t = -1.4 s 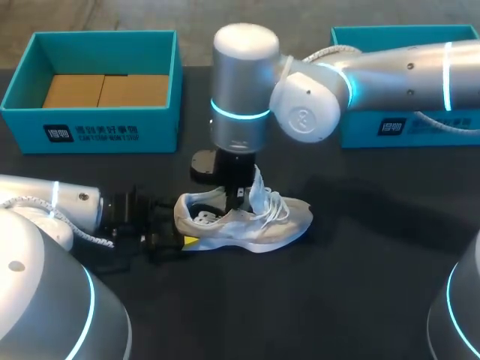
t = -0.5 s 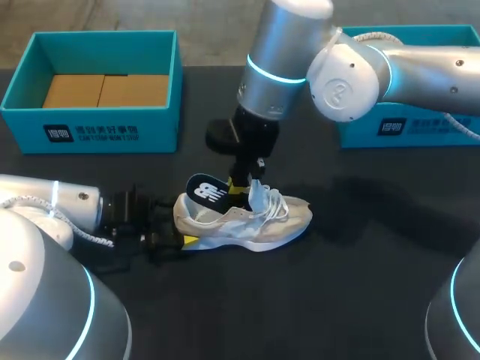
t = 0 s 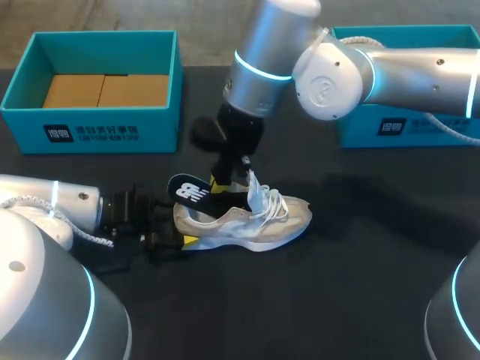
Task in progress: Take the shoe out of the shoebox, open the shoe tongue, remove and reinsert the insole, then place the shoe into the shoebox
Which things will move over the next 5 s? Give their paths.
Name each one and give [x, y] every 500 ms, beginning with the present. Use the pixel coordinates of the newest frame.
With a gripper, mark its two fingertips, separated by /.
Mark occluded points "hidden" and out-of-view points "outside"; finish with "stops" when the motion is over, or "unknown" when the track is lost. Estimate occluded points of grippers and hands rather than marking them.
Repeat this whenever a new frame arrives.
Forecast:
black and blue insole: [225, 205] [222, 204] [220, 202] [218, 202] [218, 202] [218, 202] [218, 200] [210, 188] [202, 155] [202, 119] [206, 118]
robot's right gripper: [215, 192]/[215, 191] [208, 188]/[208, 188] [210, 190]/[204, 174] [210, 181]/[210, 170] [208, 192]/[209, 185] [204, 198]/[204, 192] [201, 201]/[201, 198] [193, 181]/[193, 181] [183, 140]/[183, 139] [187, 108]/[187, 107] [190, 109]/[190, 108]

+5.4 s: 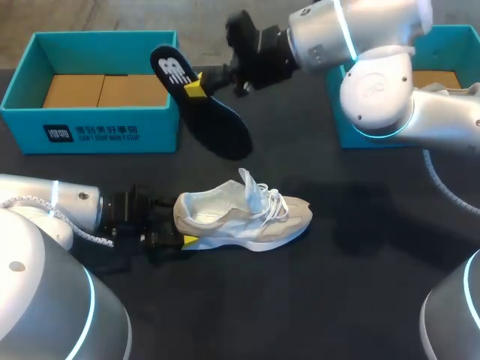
black and blue insole: [203, 105] [205, 83] [209, 67] [223, 70] [248, 69] [276, 71] [304, 82] [299, 94] [295, 106] stops
robot's left gripper: [195, 210]/[198, 238] [195, 210]/[198, 238] [195, 210]/[198, 238] [195, 210]/[198, 238] [195, 210]/[198, 238] [195, 210]/[198, 238] [195, 210]/[198, 238] [195, 210]/[198, 238] [195, 210]/[198, 238] [193, 210]/[196, 241] [182, 207]/[185, 239]
robot's right gripper: [187, 89]/[187, 89] [192, 56]/[192, 55] [196, 37]/[196, 37] [210, 37]/[210, 37] [220, 38]/[220, 38] [270, 29]/[270, 29] [295, 51]/[295, 51] [283, 74]/[283, 74] stops

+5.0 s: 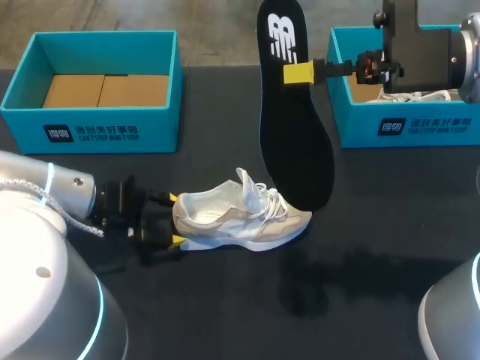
robot's left gripper: [182, 207]/[185, 239] [175, 201]/[175, 232] [174, 193]/[173, 224] [176, 190]/[175, 222] [183, 185]/[183, 218] [185, 188]/[189, 222] [185, 187]/[190, 221] [184, 185]/[191, 219] [200, 170]/[208, 202] [220, 181]/[226, 204] [230, 197]/[232, 206]

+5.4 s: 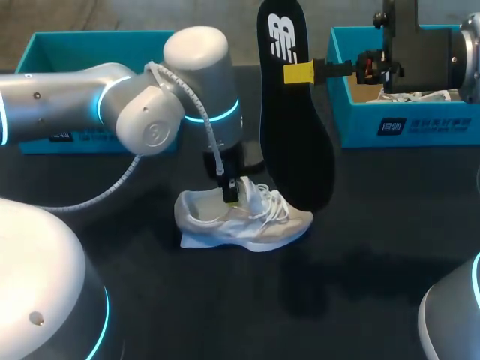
beige and white sneaker: [243, 218] [238, 206] [237, 209] [235, 212] [226, 201] [241, 204] [241, 213] [241, 222] [241, 226] stops
robot's left gripper: [233, 203]/[233, 204] [233, 192]/[232, 193] [240, 191]/[239, 192] [238, 194]/[237, 195] [235, 187]/[234, 188] [251, 193]/[249, 193] [254, 202]/[252, 202] [250, 212]/[248, 212] [255, 217]/[248, 215] [279, 195]/[246, 189] [281, 172]/[242, 169]

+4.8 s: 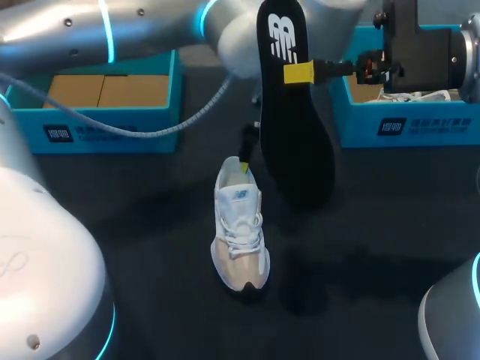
black and blue insole: [295, 108] [300, 103] [321, 79] [342, 72] [348, 77] [330, 92] [309, 93] [289, 94] [277, 97] [275, 96] [265, 98]
robot's left gripper: [284, 175]/[246, 170] [280, 171]/[241, 170] [277, 139]/[239, 148] [280, 106]/[241, 125] [273, 86]/[239, 112] [271, 72]/[248, 103] [269, 76]/[258, 108] [269, 77]/[264, 109] [272, 87]/[269, 102] [269, 93]/[269, 95] [259, 95]/[259, 97]
robot's right gripper: [284, 76]/[284, 76] [284, 75]/[285, 75] [321, 40]/[321, 40] [344, 26]/[344, 27] [351, 44]/[351, 45] [328, 59]/[328, 60] [306, 57]/[307, 58] [287, 59]/[287, 60] [276, 65]/[276, 66] [274, 63]/[274, 69] [286, 71]/[291, 102]

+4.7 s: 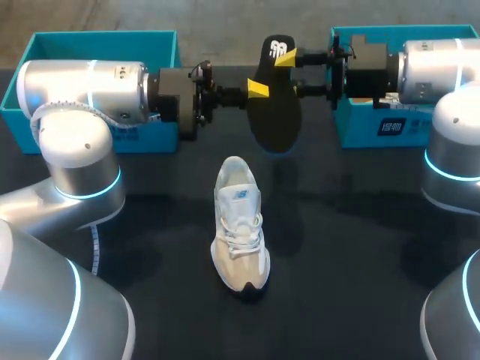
black and blue insole: [275, 95] [258, 100] [243, 104] [237, 100] [233, 95] [232, 90] [229, 85] [224, 82] [228, 92] [231, 102] [232, 108]
robot's left gripper: [267, 93]/[267, 95] [251, 97]/[251, 99] [237, 101]/[237, 103] [233, 94]/[233, 96] [224, 93]/[225, 96] [224, 90]/[224, 93] [226, 88]/[226, 90] [216, 82]/[216, 83] [218, 83]/[217, 82] [223, 86]/[223, 84] [225, 91]/[224, 89]
robot's right gripper: [276, 65]/[278, 82] [299, 70]/[302, 104] [322, 76]/[322, 110] [322, 76]/[323, 110] [322, 76]/[323, 110] [322, 76]/[323, 110] [322, 76]/[323, 110] [322, 76]/[323, 110] [322, 76]/[323, 110] [322, 77]/[323, 111] [300, 60]/[316, 95]

